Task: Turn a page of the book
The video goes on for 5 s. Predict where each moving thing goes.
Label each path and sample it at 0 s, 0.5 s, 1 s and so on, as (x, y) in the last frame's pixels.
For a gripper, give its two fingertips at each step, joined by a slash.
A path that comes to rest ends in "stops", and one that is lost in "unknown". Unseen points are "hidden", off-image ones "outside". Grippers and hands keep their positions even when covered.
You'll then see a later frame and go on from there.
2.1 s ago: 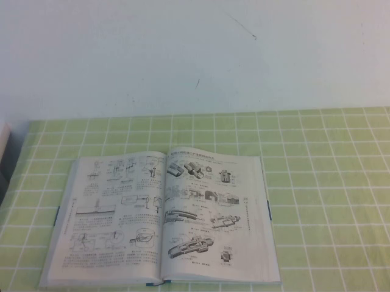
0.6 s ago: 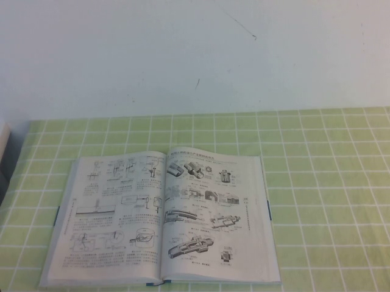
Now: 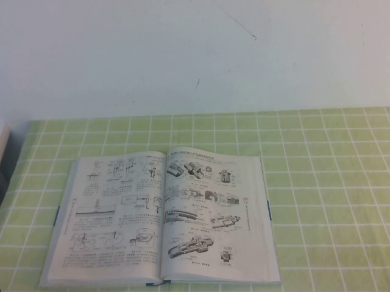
robot's left gripper: outside outside outside outside outside outside outside outside outside outside (38, 205)/(38, 205)

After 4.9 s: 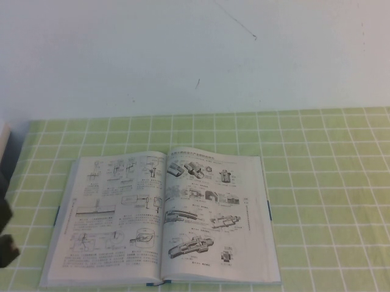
illustrated book page: (216, 215) (216, 215) (216, 215) (214, 215) (211, 214) (198, 212) (213, 215) (216, 215) (216, 215) (214, 215) (208, 215)
robot's left gripper: (6, 203)/(6, 203) (88, 188)/(88, 188) (97, 194)/(97, 194) (104, 211)/(104, 211) (107, 222)/(107, 222) (108, 222)/(108, 222) (110, 223)/(110, 223) (113, 209)/(113, 209) (114, 213)/(114, 213) (111, 211)/(111, 211) (116, 211)/(116, 211)
robot's right gripper: outside outside (281, 195)/(281, 195) (244, 207)/(260, 200) (235, 218)/(251, 217) (218, 221)/(232, 222) (202, 225)/(211, 225) (244, 217)/(257, 214) (247, 210)/(260, 208) (245, 221)/(260, 221) (232, 226)/(246, 227)

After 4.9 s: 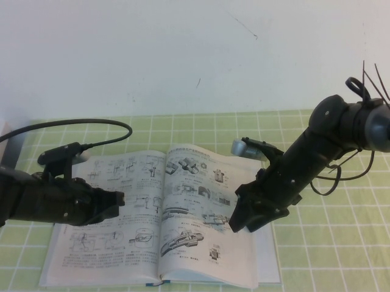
illustrated book page: (207, 215) (214, 215) (205, 214) (195, 211) (177, 200) (171, 190) (182, 188) (184, 188) (189, 187) (195, 186) (190, 181)
robot's left gripper: (115, 211)/(115, 211) (116, 215)/(116, 215) (111, 217)/(111, 217) (111, 217)/(111, 217) (113, 219)/(113, 219) (116, 221)/(116, 221) (115, 204)/(115, 204) (132, 183)/(132, 183) (160, 222)/(160, 222) (206, 272)/(206, 272) (204, 262)/(205, 262)
robot's right gripper: (233, 228)/(247, 228) (222, 216)/(235, 215) (243, 229)/(257, 226) (218, 226)/(231, 228) (189, 201)/(199, 206) (185, 175)/(194, 181) (185, 174)/(197, 183) (184, 168)/(194, 179) (184, 170)/(194, 180) (182, 168)/(192, 179) (177, 159)/(185, 171)

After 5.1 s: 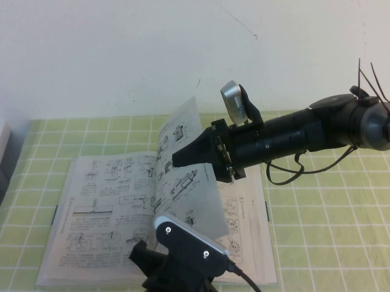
illustrated book page: (188, 179) (163, 190) (131, 189) (107, 213) (105, 217) stops
robot's left gripper: (207, 253)/(207, 253) (171, 226)/(171, 226) (122, 228)/(122, 228) (134, 222)/(134, 222) (119, 238)/(119, 238) (157, 222)/(157, 222) (140, 232)/(140, 232) (50, 211)/(50, 211) (43, 205)/(43, 205) (49, 239)/(49, 239) (42, 259)/(42, 259)
robot's right gripper: (177, 159)/(185, 172) (177, 158)/(184, 169) (218, 195)/(219, 195) (217, 193)/(217, 193) (219, 215)/(219, 215) (265, 172)/(265, 172) (368, 102)/(368, 102) outside outside outside outside

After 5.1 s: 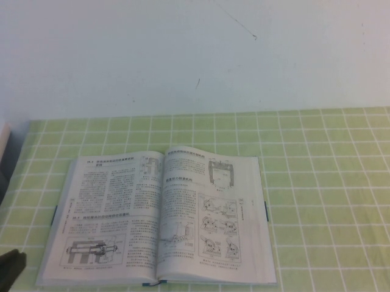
robot's left gripper: (23, 256)/(23, 256) outside outside outside stops

